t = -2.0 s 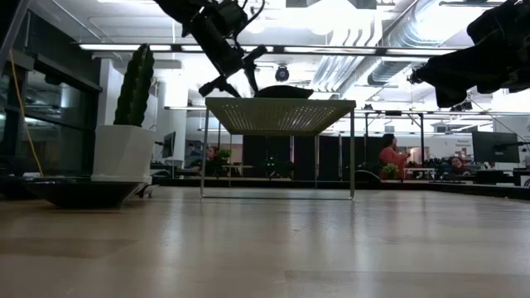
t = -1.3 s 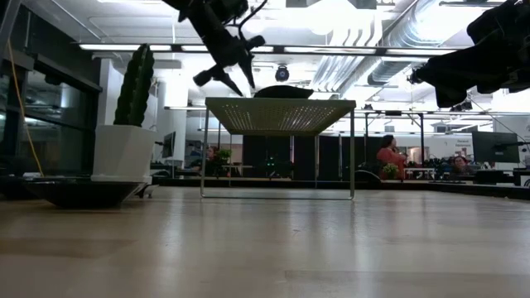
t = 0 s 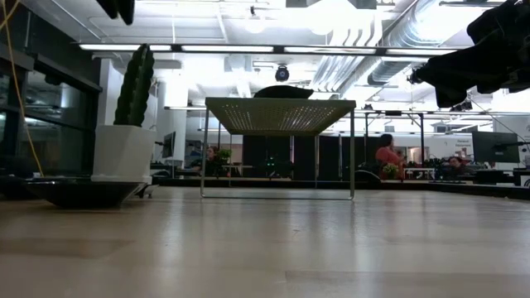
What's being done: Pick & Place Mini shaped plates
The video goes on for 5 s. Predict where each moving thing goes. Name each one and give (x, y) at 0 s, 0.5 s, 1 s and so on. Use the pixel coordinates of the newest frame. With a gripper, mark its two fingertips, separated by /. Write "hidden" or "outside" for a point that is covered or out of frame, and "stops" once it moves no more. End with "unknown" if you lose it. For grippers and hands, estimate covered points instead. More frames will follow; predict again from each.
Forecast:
robot's left gripper: (129, 24)/(116, 20) (66, 17)/(47, 7) (14, 19)/outside outside outside outside outside outside outside outside outside

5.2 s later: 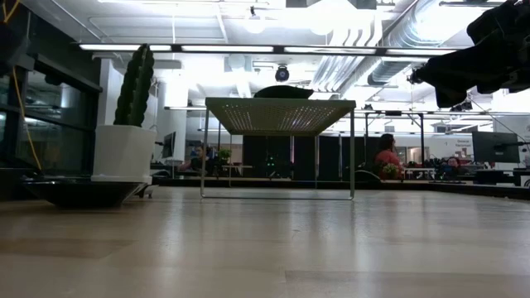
small black angular dish: (0, 192) (0, 199) (0, 199) (11, 172) (56, 116) (133, 59) (218, 46) (283, 36) (263, 39) (244, 43) (265, 67)
robot's left gripper: outside outside outside outside (26, 104)/(27, 104) (127, 75)/(127, 75) (213, 76)/(213, 76) (269, 46)/(269, 46) (247, 32)/(247, 32) (230, 50)/(230, 50) (251, 75)/(251, 75)

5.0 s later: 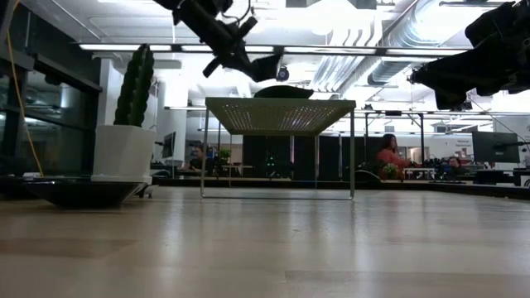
small black angular dish: (265, 67) (272, 84) (267, 92) hidden hidden hidden hidden hidden hidden hidden hidden
robot's left gripper: (251, 75)/(251, 75) (256, 90)/(256, 90) (247, 100)/(247, 100) (246, 103)/(250, 100) (246, 104)/(253, 100) (245, 95)/(251, 91) (225, 57)/(230, 53) (185, 45)/(186, 43) (157, 34)/(154, 33) (112, 48)/(108, 46) (95, 87)/(92, 84)

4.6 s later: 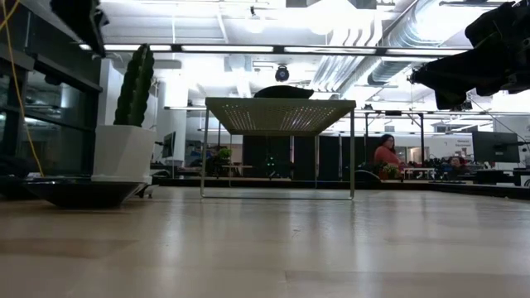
robot's left gripper: (102, 55)/(98, 53) (97, 96)/(94, 93) (113, 127)/(110, 123) (132, 153)/(128, 152) (127, 179)/(122, 179) (131, 182)/(126, 183) stops

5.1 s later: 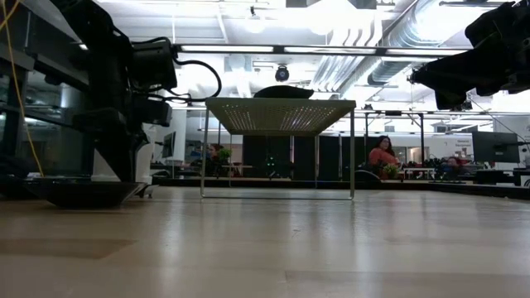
shallow black mini plate: (137, 190) (137, 189) (137, 186) (145, 165) (153, 143) (176, 119) (210, 95) (243, 70) (263, 66) (278, 67) (289, 67)
robot's left gripper: (128, 183)/(127, 183) (127, 183)/(127, 183) (127, 176)/(127, 176) (143, 152)/(143, 152) (146, 136)/(146, 136) (165, 89)/(165, 89) (192, 54)/(192, 54) (230, 56)/(230, 56) (250, 71)/(250, 71) (257, 71)/(257, 71) (274, 59)/(274, 59)

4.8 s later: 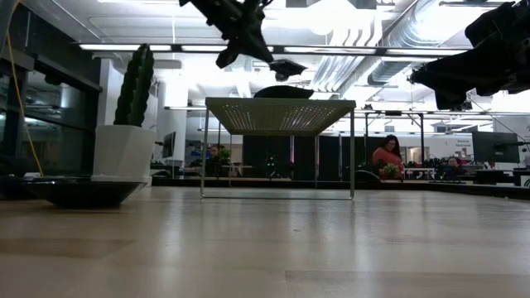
shallow black mini plate: (287, 68) (292, 65) (292, 73) (282, 86) (275, 89) (272, 95) hidden hidden hidden hidden hidden
robot's left gripper: (268, 63)/(268, 63) (276, 55)/(276, 55) (274, 65)/(274, 65) (263, 77)/(263, 77) (255, 82)/(255, 82) (255, 89)/(255, 89) (253, 93)/(253, 93) (252, 94)/(252, 94) (249, 97)/(256, 91) (235, 77)/(242, 71) (186, 58)/(189, 52)

